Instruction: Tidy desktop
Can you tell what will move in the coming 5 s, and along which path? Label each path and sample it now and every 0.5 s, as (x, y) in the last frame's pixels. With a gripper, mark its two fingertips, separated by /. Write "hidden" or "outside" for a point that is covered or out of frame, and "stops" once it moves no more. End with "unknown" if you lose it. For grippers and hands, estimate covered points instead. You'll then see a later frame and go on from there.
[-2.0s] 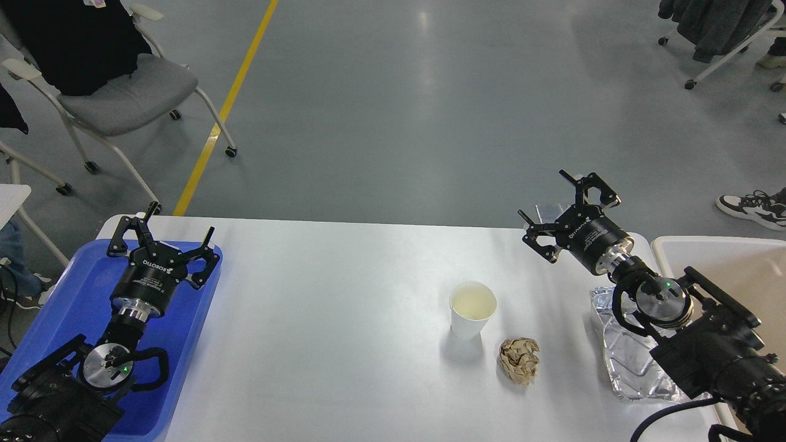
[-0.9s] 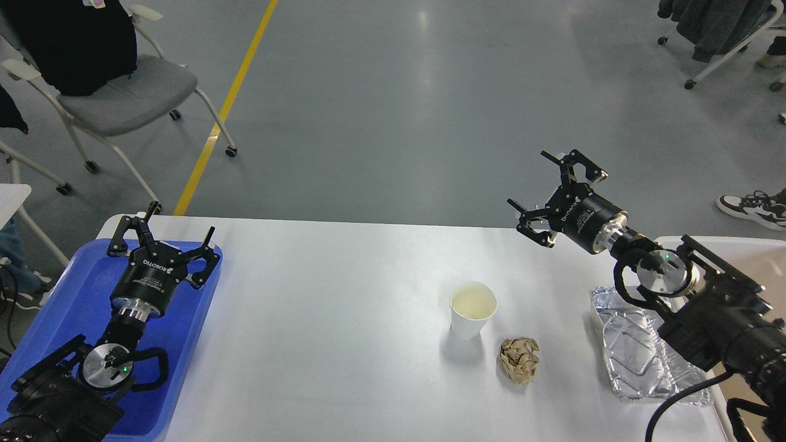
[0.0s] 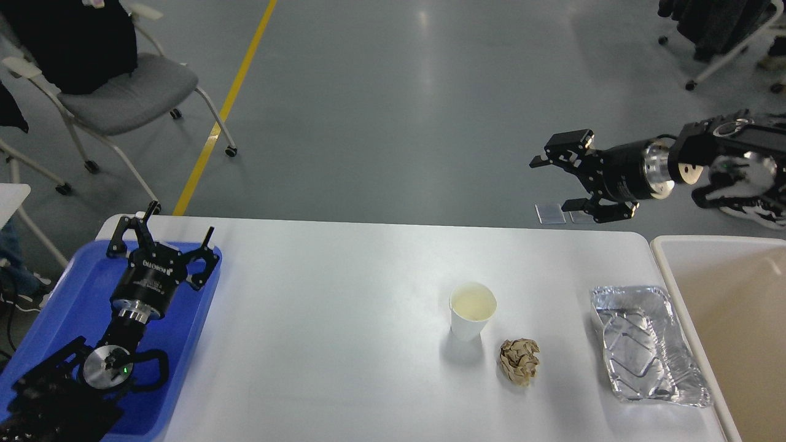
white paper cup: (472, 311) (472, 311) (472, 311) (472, 311) (472, 311) (472, 311) (472, 311) (472, 311) (471, 309) (483, 304) (483, 286)
robot's right gripper: (534, 151)/(559, 194) (538, 160)/(590, 180) (507, 182)/(571, 178) (465, 213)/(527, 197) (466, 208)/(523, 198) (463, 252)/(514, 245) (465, 277)/(512, 272) (469, 291)/(514, 288) (476, 296)/(505, 295) (491, 294)/(491, 294) (491, 272)/(491, 272)

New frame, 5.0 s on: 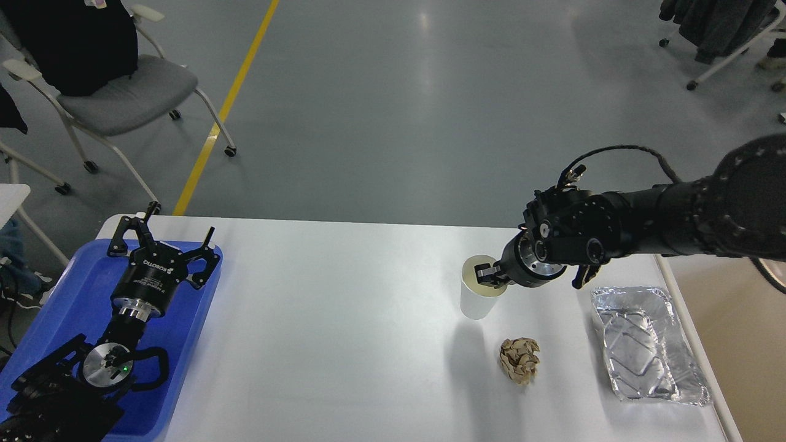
white paper cup: (483, 286) (506, 236) (552, 184) (627, 150) (720, 140) (777, 145) hidden hidden hidden hidden hidden
robot's right gripper: (491, 272)/(491, 272) (514, 219)/(514, 219) (555, 164)/(555, 164) (671, 85)/(671, 85) (760, 123)/(760, 123) outside outside outside outside outside outside

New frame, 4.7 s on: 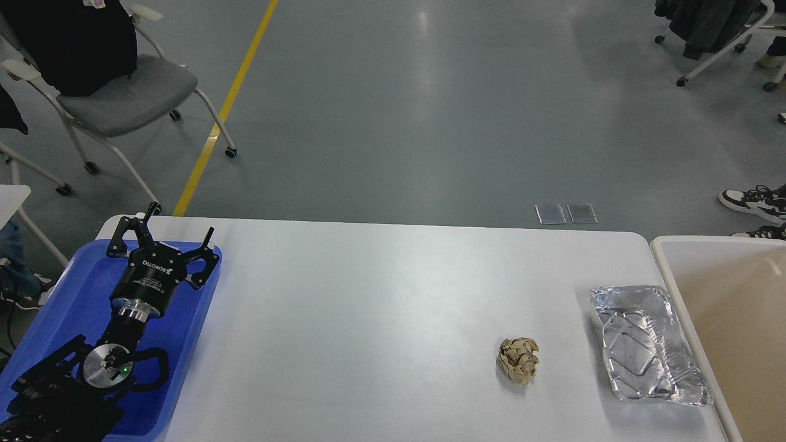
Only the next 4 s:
robot's right gripper: outside outside/(782, 276) (719, 130)/(733, 178) (642, 104)/(675, 144) (568, 144)/(616, 168) (502, 191)/(559, 195) (486, 259)/(545, 251) (481, 300)/(540, 296) (479, 288)/(537, 289)

